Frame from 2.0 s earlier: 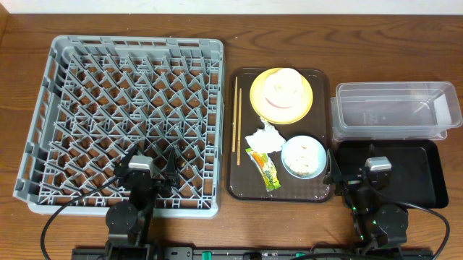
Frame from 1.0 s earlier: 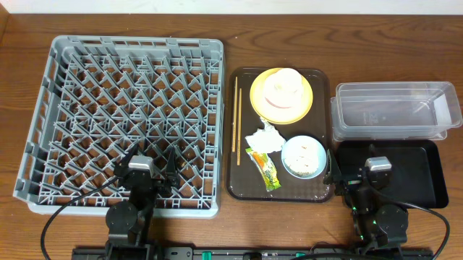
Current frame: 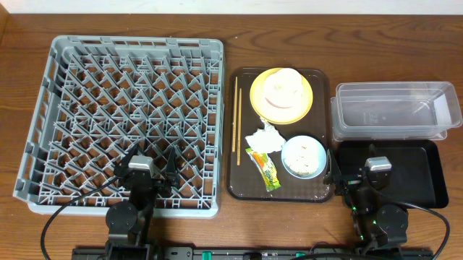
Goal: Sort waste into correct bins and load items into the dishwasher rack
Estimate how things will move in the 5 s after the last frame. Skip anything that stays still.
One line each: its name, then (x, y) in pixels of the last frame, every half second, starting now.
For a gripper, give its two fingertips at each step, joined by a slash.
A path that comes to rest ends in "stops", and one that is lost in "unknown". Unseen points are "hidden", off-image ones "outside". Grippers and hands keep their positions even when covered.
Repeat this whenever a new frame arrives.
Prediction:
left gripper: (137, 144)/(173, 147) (137, 144)/(173, 147) (137, 144)/(173, 147) (138, 144)/(174, 147) (148, 145)/(186, 158) (181, 117)/(174, 150) (182, 122)/(179, 138) (185, 132)/(185, 139) (184, 132)/(184, 140) (181, 130)/(181, 137) (177, 129)/(177, 136)
right gripper: (330, 149)/(372, 145) (330, 149)/(372, 145) (330, 149)/(372, 145) (330, 149)/(372, 145) (330, 149)/(372, 145) (330, 149)/(372, 145) (330, 149)/(372, 145) (331, 150)/(372, 145) (333, 154)/(361, 143) (321, 170)/(310, 140) (288, 167)/(280, 148)

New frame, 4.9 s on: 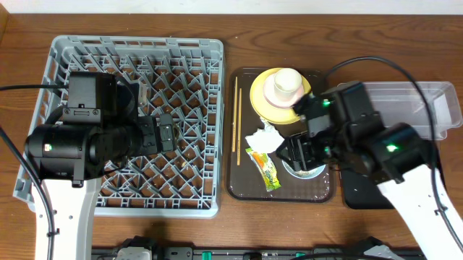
light blue bowl: (304, 157) (304, 157) (304, 157) (304, 157) (317, 135) (336, 106) (386, 98) (411, 94) (399, 94) (398, 97) (415, 97)
rice food scraps: (302, 157) hidden hidden hidden hidden hidden hidden (414, 104) (401, 106) (396, 112) (405, 115)
right gripper: (288, 166)/(279, 147) (287, 169)/(286, 152) (285, 169)/(291, 158) (284, 167)/(292, 161) (298, 147)/(304, 142) (315, 120)/(321, 114) (371, 98)/(375, 93) (402, 85)/(404, 80) (394, 85)/(397, 80) (396, 87)/(398, 82) (416, 88)/(418, 84)

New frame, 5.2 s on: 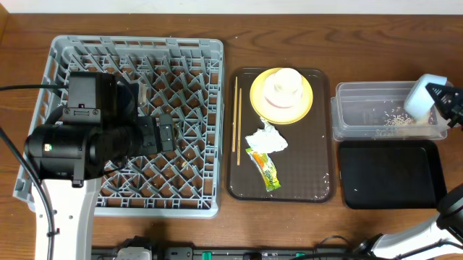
light blue bowl: (424, 96) (412, 87) (403, 93) (403, 91) (404, 88) (404, 85) (404, 83) (404, 84) (389, 69) (347, 60) (302, 136)
right gripper: (425, 88)/(428, 84) (412, 82)/(415, 77) (404, 90)/(407, 85) (404, 86)/(407, 82) (404, 83)/(407, 79) (405, 80)/(408, 75) (405, 77)/(407, 73) (405, 78)/(407, 73) (389, 64)/(392, 59) (341, 61)/(344, 55) (280, 150)/(286, 145)

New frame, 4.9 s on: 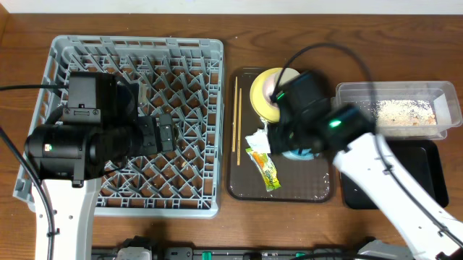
light blue bowl: (302, 136) hidden hidden (309, 163) stops
crumpled white napkin: (265, 139) (265, 139) (265, 139) (265, 139) hidden (260, 136) (287, 124) (381, 163) (390, 178) (383, 184) (383, 184)
right gripper: (279, 147)/(285, 142) (282, 163)/(289, 158) (285, 173)/(293, 166) (264, 156)/(278, 145) (256, 151)/(273, 139) (258, 145)/(267, 139) (291, 134)/(297, 128) (380, 165)/(385, 160) (381, 162)/(391, 149) (340, 157)/(345, 134) (308, 164)/(317, 146)

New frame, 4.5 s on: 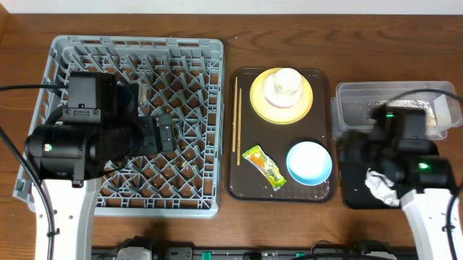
yellow-green snack wrapper: (265, 167) (264, 168) (263, 169) (271, 163) (316, 139) (364, 166) (367, 184) (367, 191) stops
left gripper: (177, 129)/(177, 136) (177, 129)/(177, 136) (177, 129)/(177, 136) (177, 129)/(177, 136) (177, 129)/(177, 136) (177, 129)/(177, 136) (177, 129)/(177, 136) (177, 129)/(177, 136) (177, 125)/(177, 132) (190, 111)/(191, 118) (247, 115)/(247, 122)
right gripper: (340, 157)/(345, 134) (308, 164)/(317, 146) (276, 171)/(288, 158) (267, 168)/(275, 162) (309, 143)/(316, 138) (356, 157)/(363, 148) (366, 167)/(375, 151) (366, 165)/(378, 147) (364, 160)/(376, 143) stops

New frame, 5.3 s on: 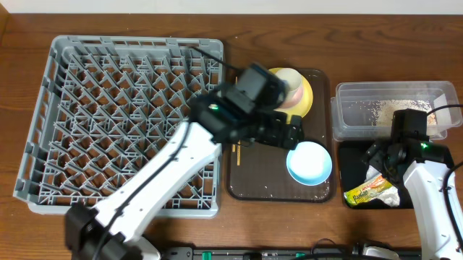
wooden chopstick: (234, 114) (234, 114) (234, 114) (234, 114) (234, 114) (234, 114) (234, 114) (236, 115) (242, 119) (246, 121) (246, 121)
wooden chopstick: (239, 126) (239, 126) (239, 126) (239, 126) (239, 126) (239, 126) (239, 126) (240, 127) (248, 127) (254, 127) (255, 127)
left gripper: (302, 131)/(301, 138) (262, 85)/(266, 90) (247, 103)/(258, 105) (246, 115)/(260, 118) (240, 118)/(258, 123) (235, 126)/(253, 131) (234, 126)/(252, 131) (236, 127)/(252, 132) (245, 133)/(255, 136) (250, 136)/(258, 137) (248, 131)/(258, 133)

